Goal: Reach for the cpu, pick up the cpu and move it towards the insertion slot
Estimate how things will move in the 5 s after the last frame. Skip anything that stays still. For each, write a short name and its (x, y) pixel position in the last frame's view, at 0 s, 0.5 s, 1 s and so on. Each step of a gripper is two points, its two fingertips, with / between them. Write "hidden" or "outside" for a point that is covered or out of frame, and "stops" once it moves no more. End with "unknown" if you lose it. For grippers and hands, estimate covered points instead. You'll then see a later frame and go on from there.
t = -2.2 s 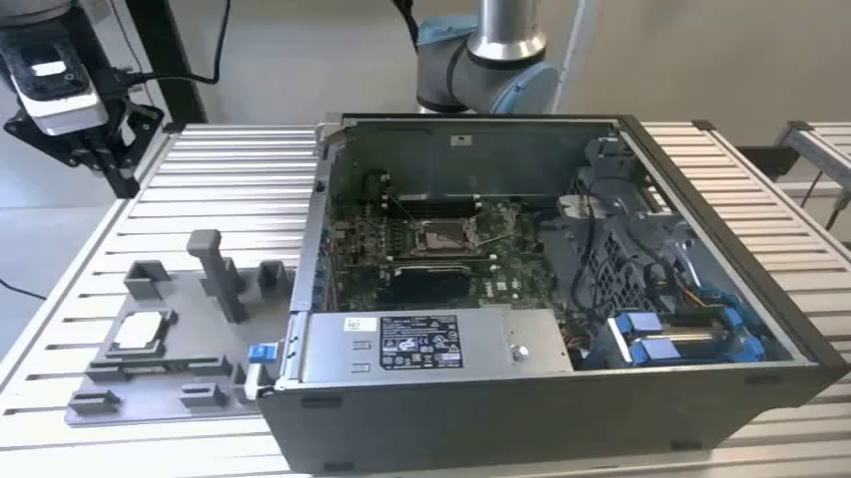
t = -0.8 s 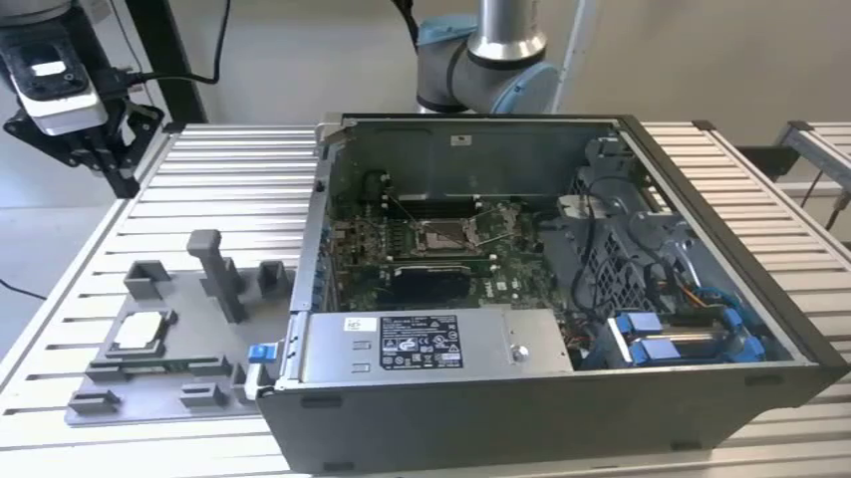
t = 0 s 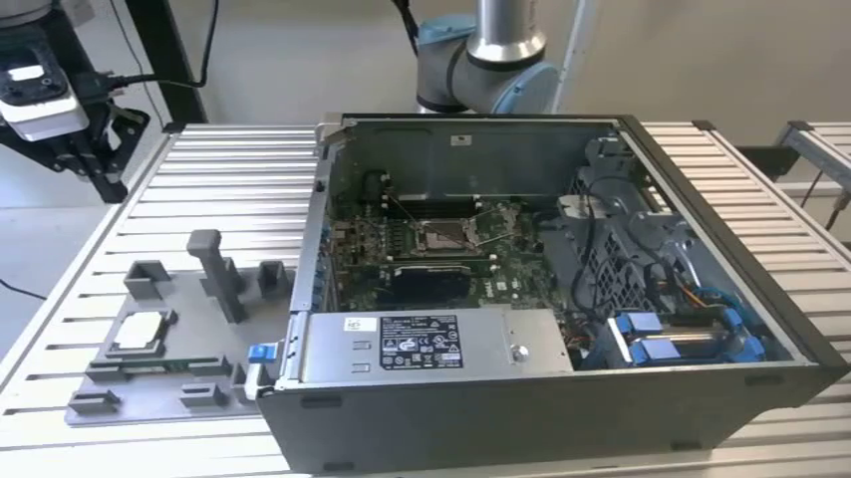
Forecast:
black two-finger gripper: (112, 200)/(120, 199) (102, 204)/(110, 203) (94, 214)/(102, 212) (88, 220)/(96, 219) (86, 222)/(94, 220) (86, 222)/(94, 220) (84, 222)/(96, 220) (73, 222)/(105, 220) (62, 221)/(114, 218) (53, 221)/(120, 217) (54, 225)/(124, 221)

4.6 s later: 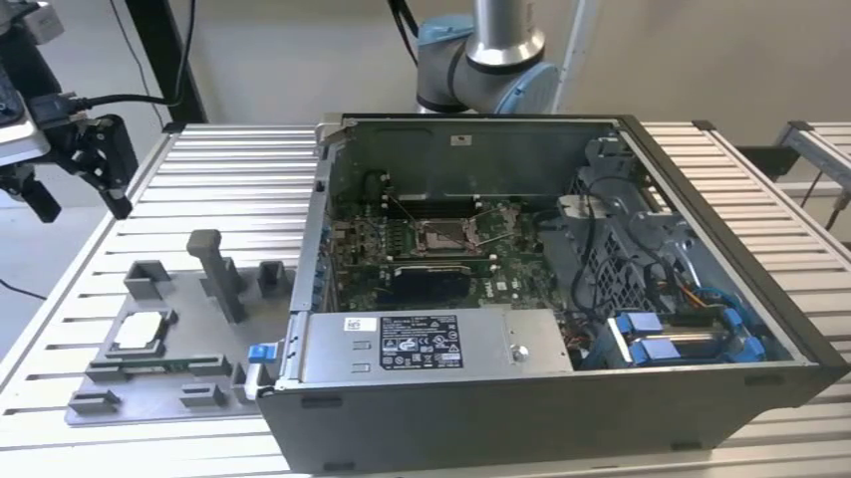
black two-finger gripper: (51, 220)/(121, 216) (55, 226)/(124, 222) (59, 231)/(128, 227) (64, 236)/(131, 233) (68, 241)/(134, 238) (72, 247)/(137, 243) (75, 254)/(139, 250) (79, 260)/(142, 256) (83, 265)/(145, 261) (86, 271)/(148, 267) (88, 279)/(150, 275)

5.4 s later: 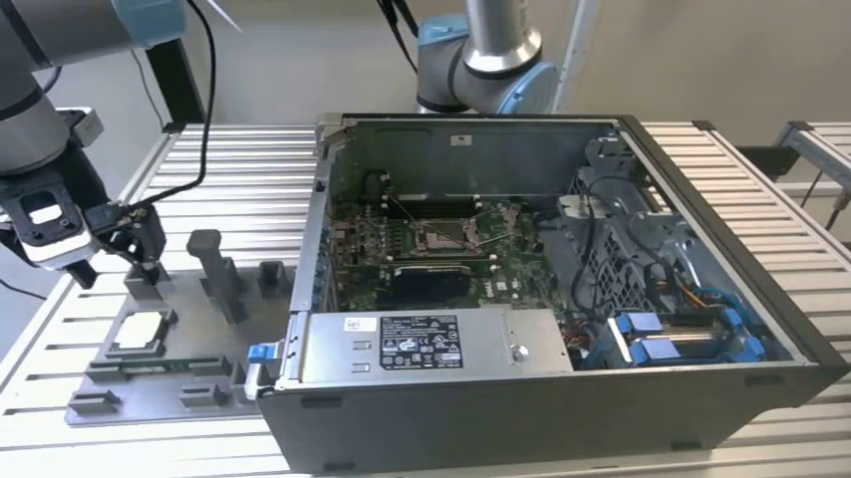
black two-finger gripper: (89, 285)/(152, 281) (91, 293)/(153, 289) (93, 300)/(153, 296) (95, 307)/(154, 303) (97, 315)/(155, 311) (99, 320)/(157, 316) (101, 324)/(159, 320) (103, 328)/(161, 324) (105, 332)/(162, 328) stops

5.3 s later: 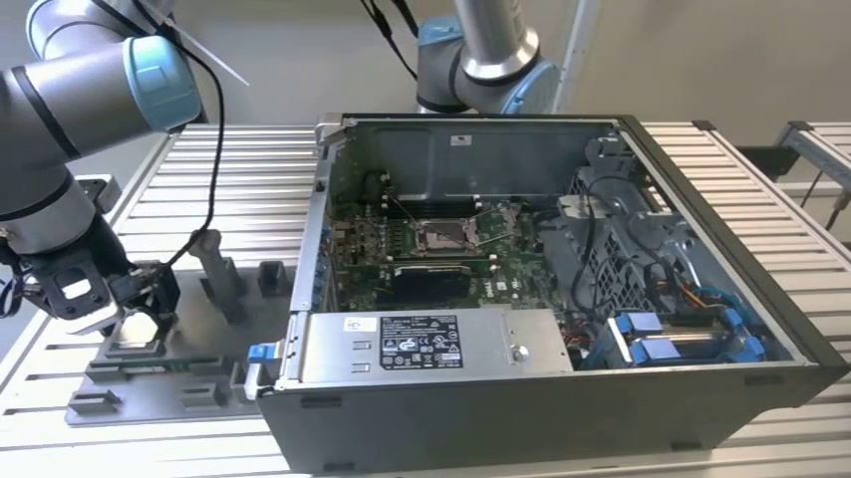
silver square CPU chip: (138, 329) (138, 329) (137, 329) (136, 329) (136, 329) (132, 325) (127, 319) (122, 312) (117, 305) (112, 299) (107, 294)
black two-finger gripper: (108, 335)/(165, 331) (108, 335)/(165, 331) (112, 334)/(163, 331) (117, 333)/(160, 331) (117, 333)/(160, 331) (114, 329)/(157, 327) (108, 323)/(152, 320) (102, 316)/(147, 313) (97, 309)/(142, 307) (92, 303)/(138, 301) (88, 298)/(135, 295)

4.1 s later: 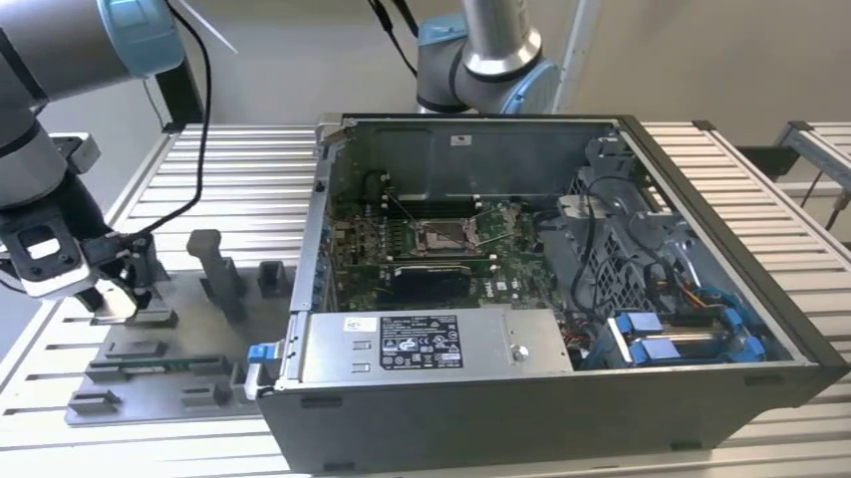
silver square CPU chip: (116, 304) (111, 298) (106, 293) (101, 287) (96, 281) (91, 276) (86, 269) (80, 262) (75, 255) (69, 248) (63, 239)
black two-finger gripper: (96, 308)/(141, 305) (92, 302)/(138, 300) (87, 296)/(134, 294) (82, 290)/(129, 288) (76, 284)/(124, 282) (71, 278)/(120, 276) (65, 272)/(115, 269) (60, 265)/(111, 262) (54, 258)/(106, 255) (48, 251)/(101, 248) (41, 242)/(95, 239)

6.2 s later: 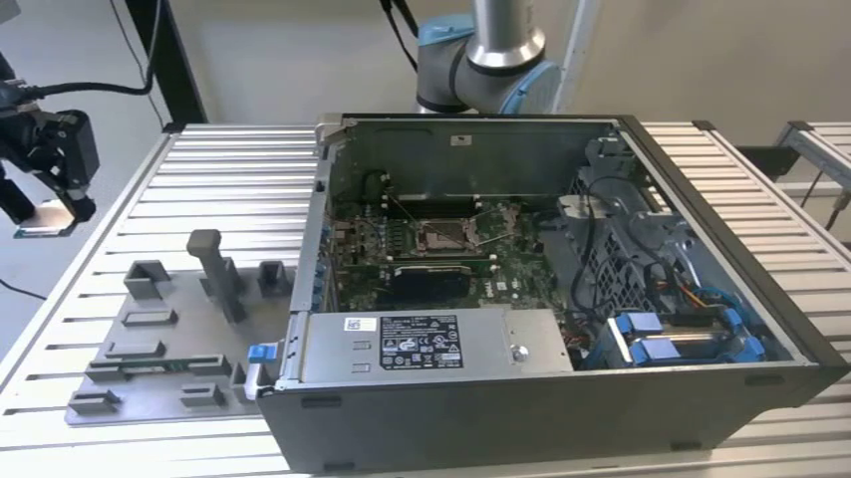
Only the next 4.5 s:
silver square CPU chip: (48, 219) (42, 212) (36, 206) (37, 205) (40, 204) (58, 204) (78, 203) (100, 202) (122, 201) (144, 200)
black two-finger gripper: (25, 222)/(81, 219) (19, 215)/(77, 212) (13, 208)/(73, 206) (14, 208)/(74, 205) (17, 207)/(77, 204) (36, 206)/(95, 204) (55, 206)/(113, 204) (78, 205)/(135, 204) (100, 205)/(156, 204) (122, 204)/(177, 203)

